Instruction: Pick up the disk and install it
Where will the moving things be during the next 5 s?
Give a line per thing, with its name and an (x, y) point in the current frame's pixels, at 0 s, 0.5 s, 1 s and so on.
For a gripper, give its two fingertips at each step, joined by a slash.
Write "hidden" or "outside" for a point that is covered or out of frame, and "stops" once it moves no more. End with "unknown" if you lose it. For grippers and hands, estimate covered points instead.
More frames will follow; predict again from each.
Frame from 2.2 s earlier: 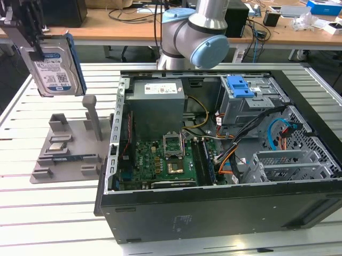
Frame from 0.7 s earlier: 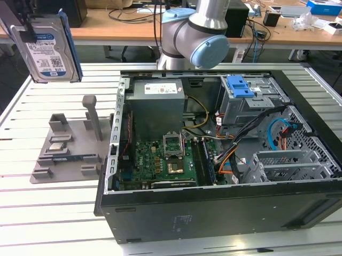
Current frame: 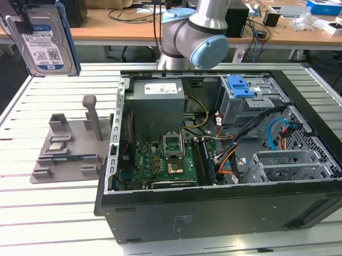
hard disk in blue caddy: (44, 41) (41, 31) (40, 24) (41, 23) (42, 21) (44, 20) (53, 19) (66, 19) (80, 19) (92, 18) (100, 17)
gripper: (30, 25)/(26, 31) (26, 14)/(21, 19) (21, 3)/(16, 8) (21, 1)/(15, 6) (21, 1)/(15, 6) (29, 1)/(24, 6) (40, 1)/(35, 6) (56, 1)/(52, 6) (72, 1)/(69, 7) (83, 1)/(81, 7) outside/(89, 5)

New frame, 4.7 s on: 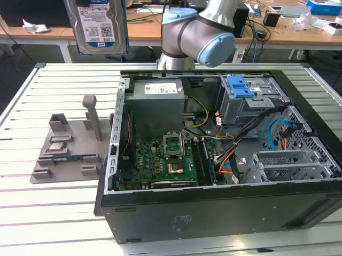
hard disk in blue caddy: (96, 17) (102, 16) (107, 18) (112, 22) (124, 24) (136, 25) (148, 27) (162, 28) (178, 29) (193, 30) (208, 30)
gripper: (86, 0)/(84, 6) outside/(92, 5) (99, 1)/(97, 7) (103, 6)/(102, 12) (112, 9)/(111, 15) (128, 10)/(127, 17) (140, 11)/(140, 17) (153, 12)/(154, 18) (168, 12)/(169, 19) (181, 13)/(183, 19) (199, 14)/(202, 20)

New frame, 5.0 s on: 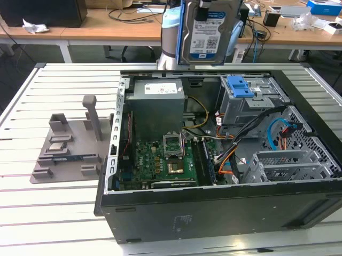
hard disk in blue caddy: (208, 30) (221, 31) (235, 32) (252, 33) (262, 33) (273, 34) (278, 34) (280, 34) (280, 35) stops
gripper: (199, 14)/(202, 20) (213, 15)/(216, 21) (228, 16)/(232, 22) (243, 17)/(248, 23) (257, 17)/(262, 24) (265, 18)/(270, 24) (270, 18)/(275, 24) (271, 19)/(276, 25) (271, 20)/(277, 26) stops

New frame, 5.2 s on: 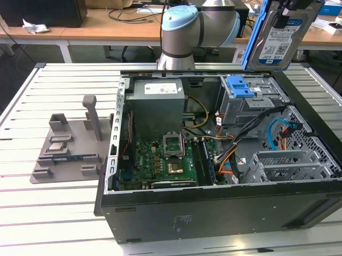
hard disk in blue caddy: (283, 37) (284, 38) (285, 38) (285, 39) (286, 40) (287, 40) (288, 41) (289, 42) (290, 44) (292, 46) (295, 49)
gripper: (273, 21)/(279, 27) (274, 22)/(280, 28) (275, 22)/(281, 29) (276, 23)/(282, 29) (277, 23)/(283, 30) (278, 24)/(284, 31) (279, 25)/(285, 32) (280, 26)/(287, 33) (282, 27)/(288, 34) (284, 29)/(290, 37) (288, 33)/(294, 41)

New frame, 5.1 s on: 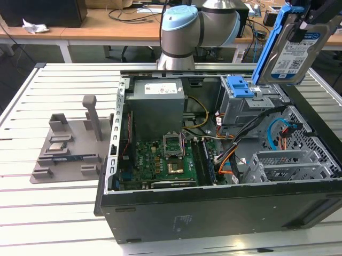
hard disk in blue caddy: (296, 50) (300, 55) (304, 60) (309, 66) (314, 73) (319, 79) (322, 87) (320, 95) (319, 104) (317, 113) (316, 115)
gripper: (289, 34)/(295, 42) (292, 38)/(300, 46) (298, 43)/(305, 52) (302, 47)/(310, 56) (309, 54)/(318, 64) (314, 60)/(324, 70) (319, 68)/(330, 79) (323, 76)/(334, 87) (324, 87)/(336, 100) (316, 94)/(327, 107) (314, 97)/(325, 110)

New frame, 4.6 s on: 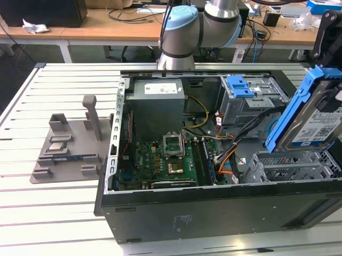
hard disk in blue caddy: (316, 115) (316, 115) (316, 116) (315, 116) (314, 118) (310, 123) (305, 128) (302, 132) (300, 136) (298, 139) (296, 141)
gripper: (315, 96)/(326, 109) (314, 97)/(324, 110) (314, 97)/(324, 110) (314, 98)/(324, 110) (312, 100)/(322, 113) (308, 106)/(318, 118) (303, 111)/(313, 123) (301, 114)/(310, 127) (298, 118)/(307, 131) (296, 121)/(305, 134) (294, 124)/(302, 136)

